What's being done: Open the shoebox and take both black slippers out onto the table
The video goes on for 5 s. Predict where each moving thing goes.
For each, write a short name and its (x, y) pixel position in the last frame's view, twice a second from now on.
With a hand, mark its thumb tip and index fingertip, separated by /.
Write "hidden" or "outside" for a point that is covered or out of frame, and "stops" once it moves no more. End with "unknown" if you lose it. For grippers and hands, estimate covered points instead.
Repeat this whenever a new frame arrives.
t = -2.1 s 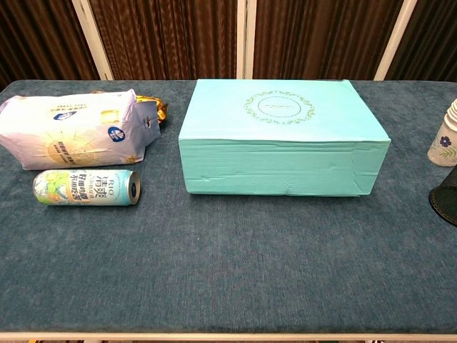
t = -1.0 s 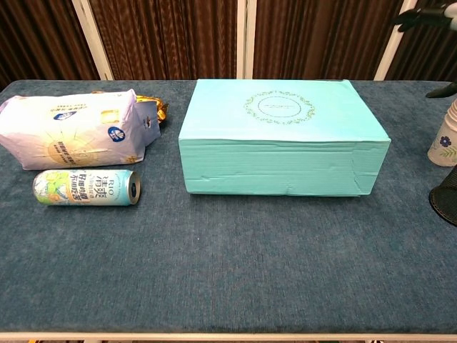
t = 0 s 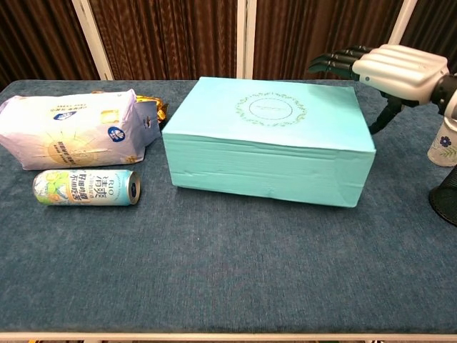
turquoise shoebox: (270, 140) (265, 143) (255, 144) (252, 140) (260, 117) (274, 106) (276, 113) (271, 126) stops
black slipper: hidden hidden hidden hidden (255, 140) (262, 137) (268, 135) stops
right robot hand: (366, 134)/(308, 69) (363, 158)/(306, 96) (347, 152)/(302, 115) (348, 138)/(321, 106) (358, 90)/(358, 62) (363, 42)/(382, 44) (355, 24)/(382, 25) outside (344, 109)/(323, 66) (322, 143)/(295, 102) (305, 150)/(277, 109)

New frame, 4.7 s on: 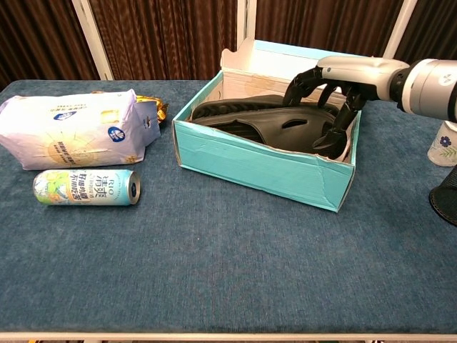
black slipper: (268, 135) (264, 136) (264, 139) (264, 141) (262, 139) (264, 97) (226, 59) (162, 154) (141, 185) (135, 191) (136, 194)
right robot hand: (313, 146)/(286, 106) (300, 152)/(272, 111) (293, 146)/(276, 112) (298, 157)/(273, 119) (296, 155)/(272, 116) (296, 109)/(278, 74) (272, 80)/(254, 30) (218, 164)/(194, 116) (205, 175)/(170, 116) (213, 150)/(172, 80) (252, 98)/(227, 37)

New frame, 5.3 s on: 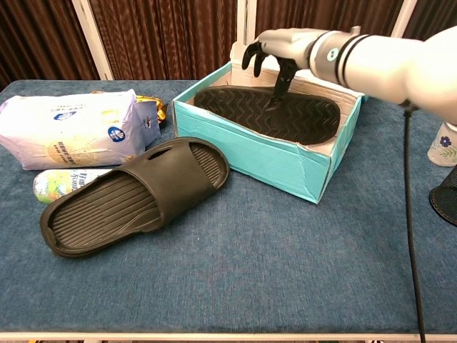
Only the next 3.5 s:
black slipper: (266, 115) (264, 116) (258, 116) (238, 71) (229, 93) (250, 173) (261, 209) (261, 211)
right robot hand: (267, 109)/(243, 68) (257, 130)/(235, 91) (250, 123)/(228, 89) (232, 79)/(212, 34) (230, 102)/(208, 41) (256, 190)/(212, 126) (265, 227)/(204, 182) (268, 197)/(190, 123)

